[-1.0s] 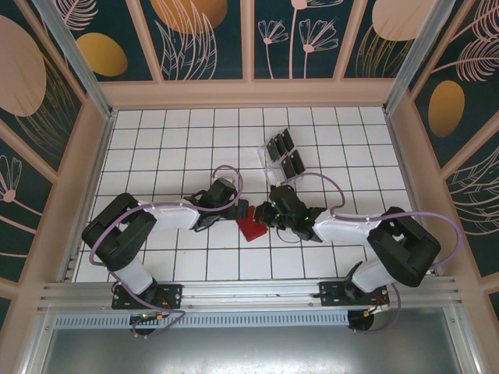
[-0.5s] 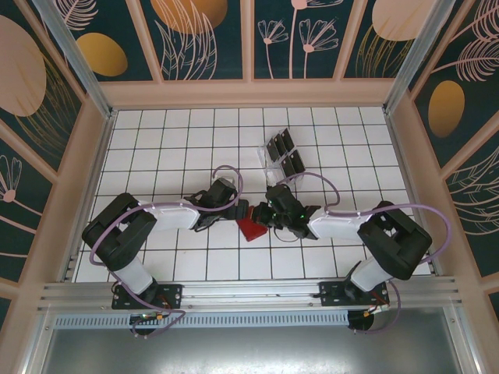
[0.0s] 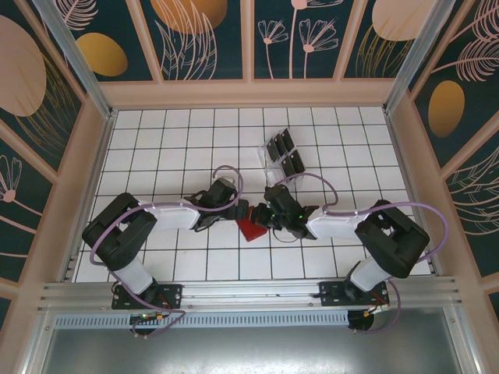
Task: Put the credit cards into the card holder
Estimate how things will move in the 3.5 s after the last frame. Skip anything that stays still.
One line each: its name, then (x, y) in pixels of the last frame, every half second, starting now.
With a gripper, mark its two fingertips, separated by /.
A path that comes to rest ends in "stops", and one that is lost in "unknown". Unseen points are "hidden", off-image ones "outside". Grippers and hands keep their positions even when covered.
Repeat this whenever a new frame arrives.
robot's left gripper: (219, 204)/(243, 207) (219, 204)/(243, 207) (219, 203)/(243, 207) (219, 203)/(243, 207) (212, 196)/(237, 197) (149, 154)/(180, 148) (130, 181)/(158, 175) (131, 171)/(159, 166)
robot's right gripper: (252, 216)/(252, 216) (253, 218)/(253, 218) (251, 218)/(251, 218) (251, 216)/(251, 216) (243, 203)/(259, 207) (296, 136)/(320, 145) (350, 178)/(376, 189) (342, 169)/(369, 175)

